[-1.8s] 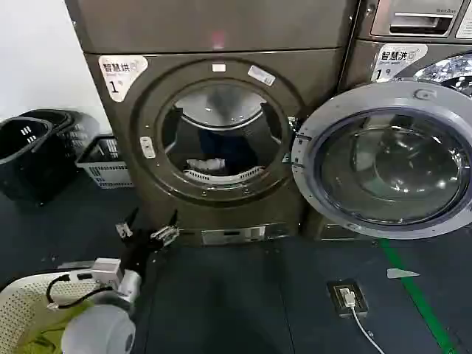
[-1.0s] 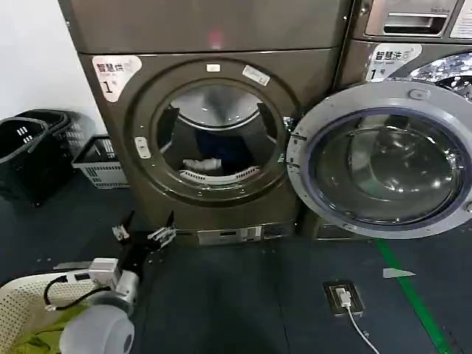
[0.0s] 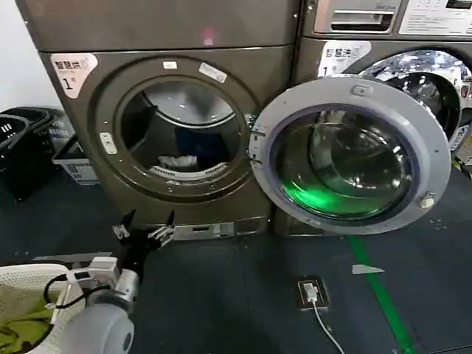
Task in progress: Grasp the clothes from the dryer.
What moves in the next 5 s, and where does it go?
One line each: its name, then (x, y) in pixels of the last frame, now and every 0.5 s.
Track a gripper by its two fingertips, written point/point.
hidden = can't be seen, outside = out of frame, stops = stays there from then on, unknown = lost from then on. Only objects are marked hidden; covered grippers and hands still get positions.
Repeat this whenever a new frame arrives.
white cloth: (178, 161) (167, 161) (166, 164) (166, 170) (163, 179) (159, 190) (156, 199) stops
robot's left gripper: (132, 211)/(163, 210) (133, 211)/(164, 211) (133, 209)/(164, 209) (129, 209)/(161, 208) (126, 208)/(158, 208) (126, 208)/(158, 207) (127, 207)/(159, 206) (132, 194)/(162, 194) (147, 168)/(173, 167) (160, 150)/(183, 150) (164, 145)/(185, 147)

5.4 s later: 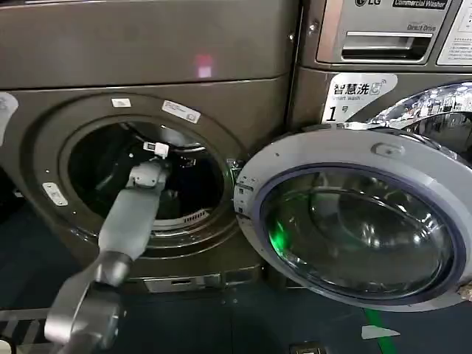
white cloth: (156, 202) (156, 202) (156, 202) (156, 202) (156, 202) (160, 202) (164, 202) (170, 199) (185, 185) (195, 167) (182, 148)
robot's left gripper: (172, 151)/(191, 156) (186, 154)/(199, 169) (185, 170)/(188, 189) (164, 181)/(161, 199) (159, 190)/(156, 209) (160, 203)/(160, 207) (164, 206)/(164, 206) (173, 193)/(173, 193) (179, 180)/(179, 180) (186, 156)/(186, 156) (168, 140)/(168, 140)

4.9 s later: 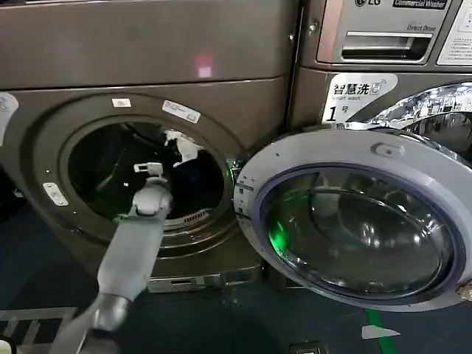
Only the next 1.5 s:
white cloth: (185, 148) (175, 152) (173, 156) (173, 157)
robot's left gripper: (172, 139)/(172, 139) (162, 150)/(162, 150) (162, 155)/(162, 155) (162, 156)/(162, 156)

